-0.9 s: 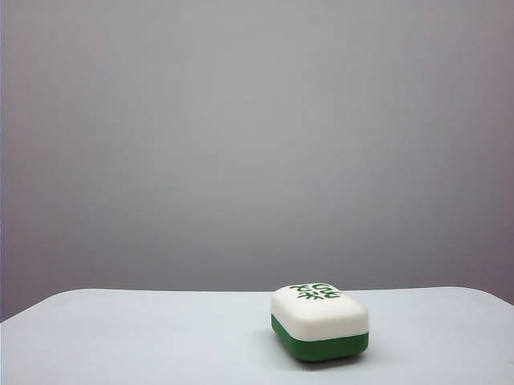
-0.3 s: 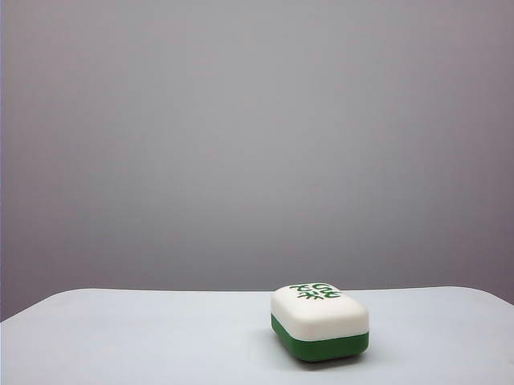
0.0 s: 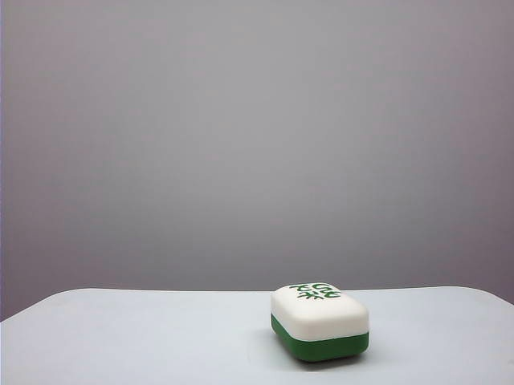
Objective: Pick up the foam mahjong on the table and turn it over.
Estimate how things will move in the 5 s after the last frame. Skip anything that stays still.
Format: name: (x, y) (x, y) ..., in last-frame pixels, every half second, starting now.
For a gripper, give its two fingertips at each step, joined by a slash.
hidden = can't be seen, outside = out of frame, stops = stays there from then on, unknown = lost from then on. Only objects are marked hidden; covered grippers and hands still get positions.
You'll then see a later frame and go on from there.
white and green foam mahjong tile: (320, 322) (320, 322) (320, 322) (320, 322) (320, 322) (344, 290) (391, 274) (432, 310) (372, 327) (355, 331) (354, 331)
robot's left gripper: outside outside (79, 99)/(79, 99) (99, 115)/(99, 115) (101, 130)/(101, 130) (101, 129)/(101, 129) (101, 130)/(101, 130) (101, 130)/(101, 130) (96, 141)/(96, 141) (63, 126)/(63, 126) (29, 73)/(29, 73)
robot's right gripper: outside outside (427, 161)/(436, 169) (341, 234)/(366, 253) (336, 290)/(363, 310) (334, 305)/(337, 308) (429, 255)/(432, 255) (429, 290)/(432, 289) (297, 269)/(311, 266) (312, 183)/(313, 184) (402, 150)/(403, 151)

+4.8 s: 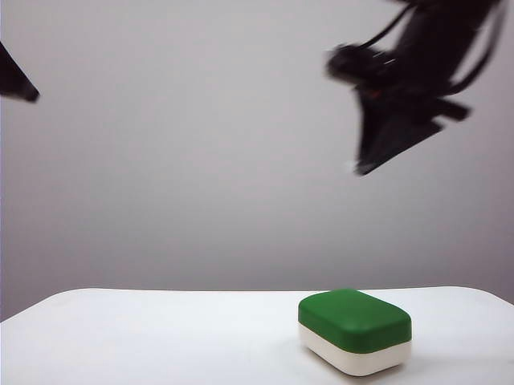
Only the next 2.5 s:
robot's left gripper: (36, 93)/(36, 93) outside/(3, 90) outside outside outside outside
robot's right gripper: (363, 169)/(364, 169) (462, 139)/(464, 140) (494, 134)/(495, 135) outside outside outside

